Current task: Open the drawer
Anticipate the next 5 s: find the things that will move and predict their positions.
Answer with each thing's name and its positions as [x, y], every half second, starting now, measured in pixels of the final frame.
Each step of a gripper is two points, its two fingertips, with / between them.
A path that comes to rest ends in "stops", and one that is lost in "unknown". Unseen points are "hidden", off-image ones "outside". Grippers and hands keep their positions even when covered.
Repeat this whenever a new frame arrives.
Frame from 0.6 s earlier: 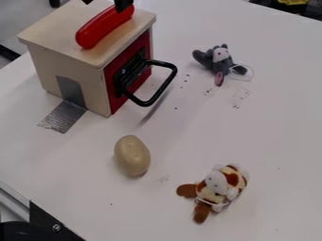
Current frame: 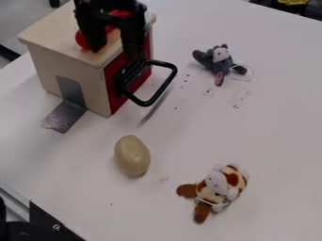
beige toy potato: [132, 155] [132, 155] [132, 155] [139, 149] [152, 136] [162, 122] [162, 113] [156, 117] [153, 121] stops
black robot gripper: [96, 51]/[135, 63] [101, 104]/[141, 114] [106, 156]/[147, 166] [116, 167]/[157, 175] [143, 141]/[171, 148] [175, 112]/[189, 118] [205, 80]/[221, 88] [165, 76]/[192, 96] [133, 83]/[158, 103] [136, 93]/[160, 112] [148, 96]/[176, 112]

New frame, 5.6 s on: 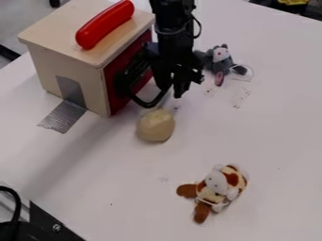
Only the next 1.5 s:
beige toy potato: [156, 125] [156, 135] [158, 138] [161, 140]
red-fronted wooden drawer with black handle: [110, 63] [132, 74] [141, 77] [149, 81]
black robot gripper: [164, 91]/[178, 98] [184, 104]/[193, 108] [193, 108]/[203, 112] [203, 112]/[212, 117]

